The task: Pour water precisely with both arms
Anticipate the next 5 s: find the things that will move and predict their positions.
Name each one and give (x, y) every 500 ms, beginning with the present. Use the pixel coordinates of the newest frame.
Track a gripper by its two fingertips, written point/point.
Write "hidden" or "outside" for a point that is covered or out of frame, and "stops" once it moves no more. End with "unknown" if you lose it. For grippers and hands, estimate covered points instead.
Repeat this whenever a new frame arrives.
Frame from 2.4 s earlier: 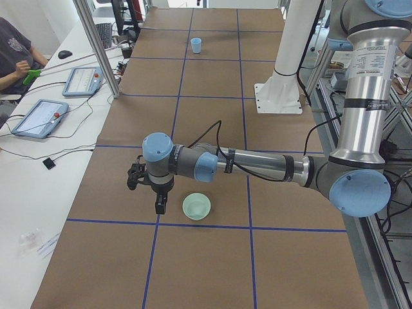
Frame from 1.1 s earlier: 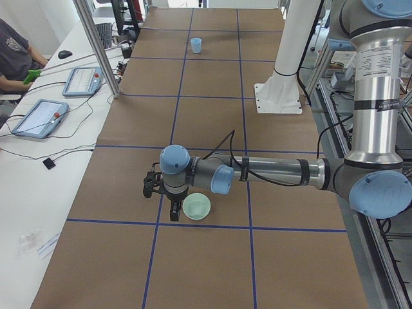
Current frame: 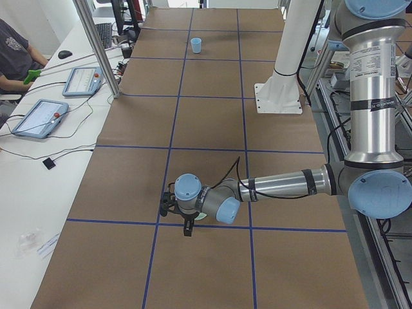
light green bowl: (196, 206) hidden hidden hidden hidden hidden (192, 147) (193, 125) (194, 104) (195, 90) (195, 91)
robot's left gripper: (189, 231)/(193, 210) (192, 232)/(196, 211) (195, 231)/(197, 212) (196, 230)/(198, 214) (196, 226)/(198, 216) (195, 199)/(195, 199) (191, 153)/(191, 152) (197, 117)/(197, 117) (198, 98)/(198, 98) stops

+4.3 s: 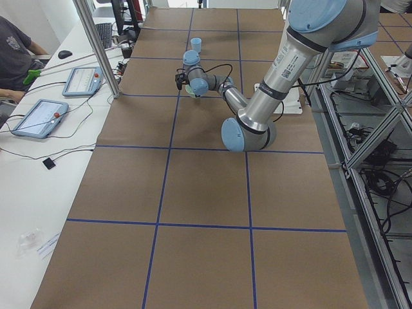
robot's left gripper: (197, 96)/(197, 96) (198, 97)/(198, 97) (197, 97)/(197, 97) (197, 98)/(197, 98) (198, 100)/(197, 97) (198, 101)/(196, 89) (193, 101)/(190, 89) (193, 115)/(189, 102) (180, 135)/(177, 120) (168, 155)/(170, 139) (162, 167)/(167, 151)
robot's right gripper: (199, 6)/(198, 1) (199, 6)/(197, 1) (199, 6)/(197, 1) (199, 6)/(197, 1) (199, 6)/(197, 1) (199, 6)/(198, 1) (198, 9)/(196, 4) (200, 23)/(195, 19) (203, 35)/(197, 31) (205, 36)/(199, 32) (205, 39)/(199, 34)

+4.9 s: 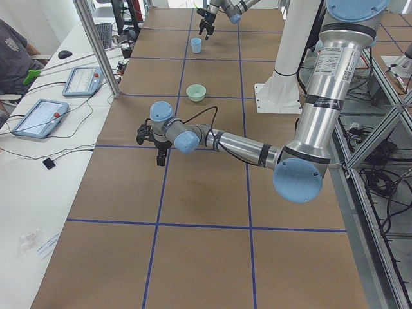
light blue cup: (196, 45) (196, 45) (196, 45) (196, 45) (196, 45) (196, 45) (195, 45) (194, 48) (193, 55) (191, 61) (193, 66)
robot's left gripper: (162, 165)/(167, 149) (164, 171)/(169, 155) (164, 172)/(169, 156) (163, 174)/(168, 158) (163, 175)/(168, 159) (163, 175)/(168, 159) (163, 175)/(168, 159) (163, 175)/(168, 159) (164, 176)/(168, 160) (165, 179)/(168, 163) (165, 182)/(168, 166)
robot's right gripper: (205, 38)/(199, 33) (205, 43)/(199, 38) (205, 45)/(199, 40) (202, 46)/(196, 41) (199, 47)/(194, 41) (198, 47)/(193, 42) (198, 47)/(193, 43) (196, 45)/(192, 41) (190, 48)/(186, 43) (189, 61)/(185, 55) (198, 74)/(193, 66)

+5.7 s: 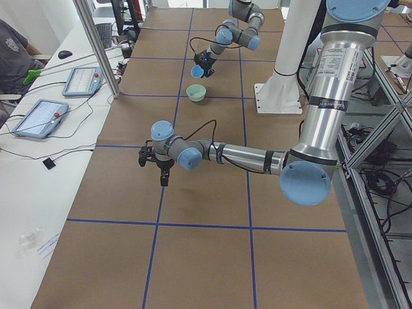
light blue cup: (198, 71) (198, 74) (198, 76) (198, 76) (198, 77) (198, 77) (198, 76) (198, 75) (197, 75) (197, 66) (196, 52)
robot's right gripper: (201, 76)/(195, 68) (202, 78)/(195, 70) (202, 77)/(195, 69) (202, 78)/(194, 70) (202, 76)/(195, 69) (201, 76)/(194, 69) (201, 74)/(194, 68) (201, 74)/(193, 68) (200, 74)/(194, 67) (201, 71)/(196, 61) (201, 57)/(197, 47)

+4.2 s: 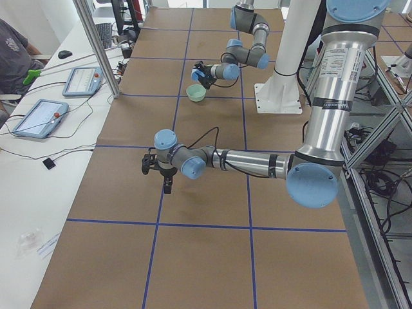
light blue cup: (197, 75) (197, 61) (196, 47) (197, 36) (200, 33) (203, 31) (202, 33) (201, 35) stops
robot's left gripper: (169, 192)/(171, 176) (168, 191)/(171, 174) (167, 189)/(170, 172) (167, 187)/(170, 170) (167, 186)/(170, 170) (167, 185)/(169, 168) stops
robot's right gripper: (200, 74)/(194, 66) (201, 66)/(196, 56) (199, 52)/(196, 43) (199, 38)/(197, 31) (204, 33)/(203, 28) (202, 33)/(202, 29) (199, 34)/(200, 30) (199, 37)/(200, 33) stops

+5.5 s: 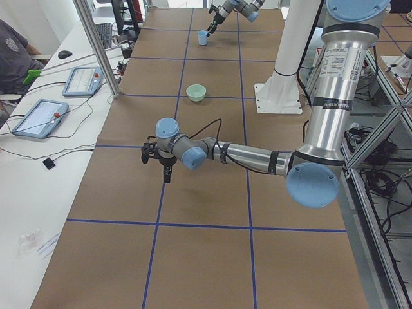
light green bowl: (196, 93) (196, 93) (196, 93) hidden (196, 93) (195, 91) (194, 89) (193, 87) (192, 108) (190, 138) (189, 160)
robot's left gripper: (167, 181)/(169, 165) (168, 177)/(169, 160) (182, 141)/(180, 126) (199, 109)/(197, 97) (202, 101)/(201, 90) (201, 102)/(200, 92) (200, 101)/(199, 96) (196, 94)/(196, 94) (193, 109)/(193, 109) (191, 145)/(191, 145) (187, 174)/(187, 174)
robot's right gripper: (206, 34)/(207, 28) (211, 29)/(211, 24) (206, 19)/(206, 15) (198, 11)/(197, 6) stops

